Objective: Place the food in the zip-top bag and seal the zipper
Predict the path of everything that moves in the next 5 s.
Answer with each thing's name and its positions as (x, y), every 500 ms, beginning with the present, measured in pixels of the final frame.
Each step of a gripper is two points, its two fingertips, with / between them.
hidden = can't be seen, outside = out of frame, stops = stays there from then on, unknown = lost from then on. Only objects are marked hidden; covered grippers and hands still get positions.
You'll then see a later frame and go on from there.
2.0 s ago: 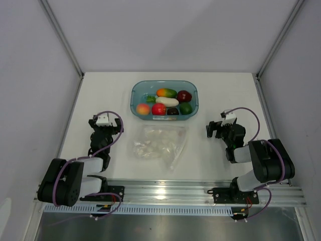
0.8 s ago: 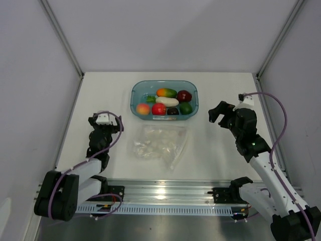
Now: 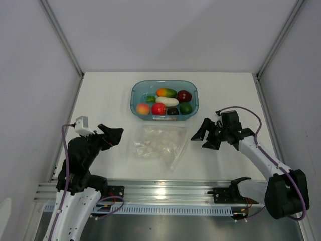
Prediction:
clear zip-top bag: (161, 144) (161, 144) (161, 144) (160, 144) (159, 139) (159, 139) (158, 140) (157, 141) (152, 141) (142, 142) (134, 144)
robot's left gripper: (109, 133)/(122, 128) (127, 139)/(139, 137) (123, 138)/(136, 134) (128, 134)/(142, 132) (140, 129)/(156, 132) (153, 129)/(168, 133) (156, 129)/(172, 133) (155, 138)/(164, 140) (153, 140)/(153, 140) (143, 141)/(143, 141) (127, 143)/(127, 143)
robot's right gripper: (192, 139)/(202, 145) (191, 146)/(198, 151) (183, 145)/(187, 148) (182, 141)/(182, 141) (176, 127)/(176, 127) (175, 129)/(175, 129) (173, 130)/(173, 130) (173, 131)/(173, 131) (169, 132)/(169, 132) (157, 130)/(161, 131) (153, 116)/(162, 116)

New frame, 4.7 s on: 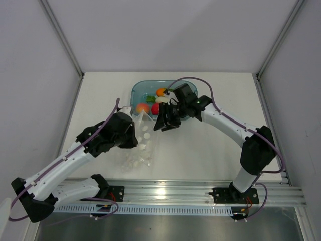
clear zip-top bag: (138, 143) (132, 144) (128, 146) (128, 145) (129, 145) (128, 146) (128, 146) (130, 145) (133, 144) (136, 143) (137, 144)
bright red tomato: (159, 109) (159, 109) (159, 110) (159, 110) (157, 109) (158, 108) (158, 107) (160, 102) (159, 111) (154, 126) (144, 133)
small dark purple fruit: hidden hidden (173, 112) (174, 112) (174, 112) (179, 111) (179, 109) (179, 110) hidden hidden hidden
robot's left gripper: (137, 142)/(137, 142) (126, 142)/(126, 142) (129, 143)/(129, 143) (130, 143)/(130, 143) (130, 143)/(130, 143) (129, 145)/(129, 145) (129, 145)/(129, 145) (132, 144)/(132, 144) (139, 139)/(139, 139) (142, 139)/(142, 139) (141, 139)/(141, 139)
robot's right gripper: (155, 129)/(162, 130) (154, 108)/(163, 108) (158, 108)/(170, 108) (156, 108)/(168, 108) (153, 112)/(164, 112) (151, 110)/(164, 110) (153, 108)/(164, 109) (151, 103)/(163, 105) (155, 112)/(166, 109) (146, 128)/(156, 123) (144, 128)/(156, 122)

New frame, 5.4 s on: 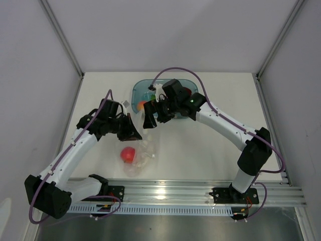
clear zip-top bag: (138, 146) (144, 141) (144, 141) (145, 141) (145, 140) stops
bright red tomato: (128, 155) (137, 147) (137, 145) (137, 144) (137, 143) (136, 143) stops
green lime: hidden hidden (188, 104) (189, 104) (187, 104) (185, 102) (180, 99) (163, 113) (153, 122) (149, 129) (142, 148)
robot's right gripper: (144, 127)/(157, 120) (157, 95)/(171, 94) (170, 95)/(184, 96) (182, 101)/(195, 101) (183, 103)/(194, 103) (182, 102)/(193, 103) (174, 93)/(185, 94) (154, 119)/(162, 114) (148, 122)/(156, 117) (143, 124)/(155, 117) (151, 107)/(165, 102)

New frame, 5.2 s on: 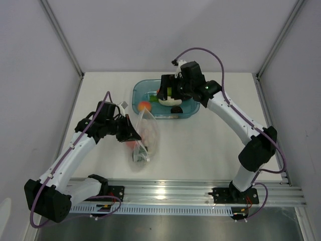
clear zip-top bag: (142, 140) (142, 140) (142, 140) (142, 140) (142, 140) (142, 140) (142, 140) (142, 140) (141, 140) (140, 142) (140, 146)
green lime: (140, 154) (140, 154) (140, 154) (140, 154) (140, 154) (140, 154) (140, 154) (140, 154) (137, 155) (134, 156) (130, 156)
small dark purple fruit: (177, 110) (177, 110) (177, 110) (177, 110) (177, 109) (171, 108) (161, 117) (153, 129) (148, 140) (147, 147) (146, 151)
robot's left gripper: (141, 138)/(141, 138) (140, 139)/(140, 139) (139, 139)/(139, 139) (139, 139)/(139, 139) (139, 140)/(139, 140) (140, 140)/(140, 140) (141, 138)/(141, 138) (141, 138)/(141, 138) (141, 138)/(141, 138) (139, 139)/(139, 139) (138, 146)/(138, 146)
robot's right gripper: (158, 96)/(173, 95) (172, 103)/(187, 105) (173, 110)/(187, 111) (172, 114)/(184, 115) (173, 114)/(183, 114) (168, 104)/(178, 104) (158, 124)/(167, 120) (150, 132)/(158, 125) (144, 133)/(156, 124) (145, 110)/(158, 102) (144, 84)/(158, 85)

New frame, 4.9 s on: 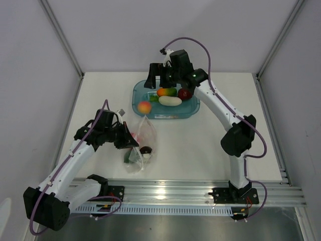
orange peach: (144, 107) (144, 107) (144, 107) (144, 107) (144, 106) (146, 101) (152, 91) (164, 106) (163, 131) (155, 141) (149, 142)
robot's right gripper: (145, 86)/(159, 85) (146, 96)/(159, 99) (144, 103)/(156, 106) (139, 106)/(151, 109) (140, 107)/(149, 109) (142, 103)/(151, 106) (147, 90)/(157, 91) (162, 106)/(173, 104) (161, 132)/(171, 124) (152, 147)/(161, 137) (145, 145)/(154, 135)

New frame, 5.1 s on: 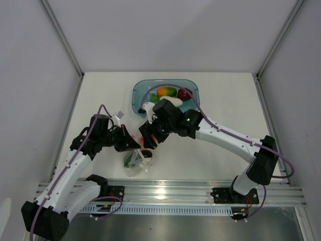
clear zip-top bag: (139, 150) (140, 152) (140, 154) (142, 152) (142, 148) (136, 142) stops
bright red tomato: (131, 142) (132, 143) (131, 144) (132, 142) (132, 142) (126, 140) stops
green lime: (131, 160) (132, 162) (130, 162) (129, 160) (129, 158) (127, 154) stops
small dark purple fruit: (146, 155) (147, 158) (145, 161) (145, 159) (146, 157) (141, 150) stops
orange peach: (148, 142) (145, 146) (144, 149) (146, 146) (145, 145) (138, 138) stops
dark red apple: (185, 94) (185, 94) hidden hidden (185, 94) (185, 94) (185, 93) (184, 92) (183, 92) (181, 90) (178, 87)
robot's left gripper: (140, 146)/(140, 146) (140, 147)/(140, 147) (139, 154)/(139, 154) (141, 151)/(141, 151) (142, 146)/(142, 146) (135, 139)/(135, 139) stops
robot's right gripper: (145, 146)/(154, 136) (148, 144)/(161, 132) (160, 119)/(177, 117) (163, 90)/(177, 100) (172, 78)/(183, 90) (180, 87)/(191, 98) (180, 87)/(190, 98) (180, 86)/(190, 96) (180, 88)/(189, 96) (178, 88)/(188, 95) (169, 78)/(181, 83)

